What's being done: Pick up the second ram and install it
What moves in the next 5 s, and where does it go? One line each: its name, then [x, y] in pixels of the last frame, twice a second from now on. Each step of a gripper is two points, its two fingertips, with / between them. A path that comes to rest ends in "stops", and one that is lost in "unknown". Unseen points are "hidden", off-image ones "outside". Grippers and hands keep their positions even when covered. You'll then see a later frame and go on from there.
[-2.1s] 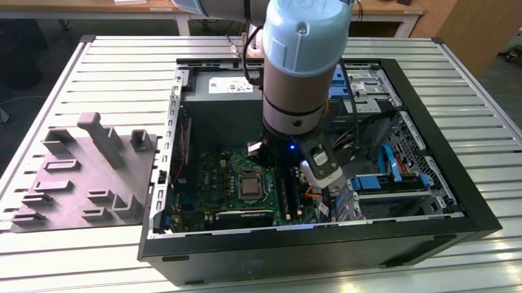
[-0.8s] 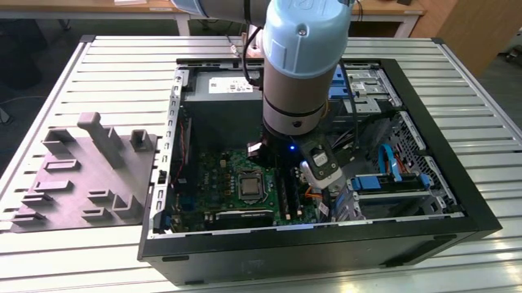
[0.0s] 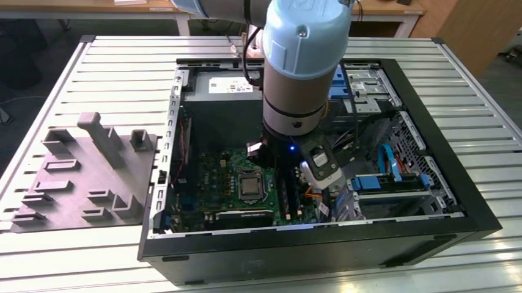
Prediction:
gripper: [284, 173]/[280, 173] [285, 168]/[281, 168] [286, 165]/[281, 165] [286, 165]/[281, 165] [284, 165]/[284, 165] [284, 165]/[284, 165] [284, 165]/[284, 165] [284, 165]/[284, 165] [283, 161]/[283, 161] [283, 157]/[282, 157] [282, 154]/[282, 154]

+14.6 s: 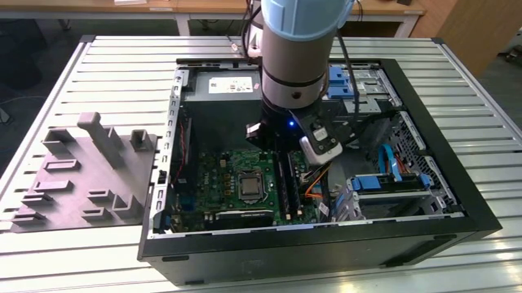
gripper: [282, 159]/[282, 159] [282, 164]/[282, 164] [283, 168]/[283, 168] [283, 170]/[283, 170] [284, 173]/[284, 173] [285, 177]/[284, 177] [285, 179]/[285, 179] [285, 182]/[285, 182] stops

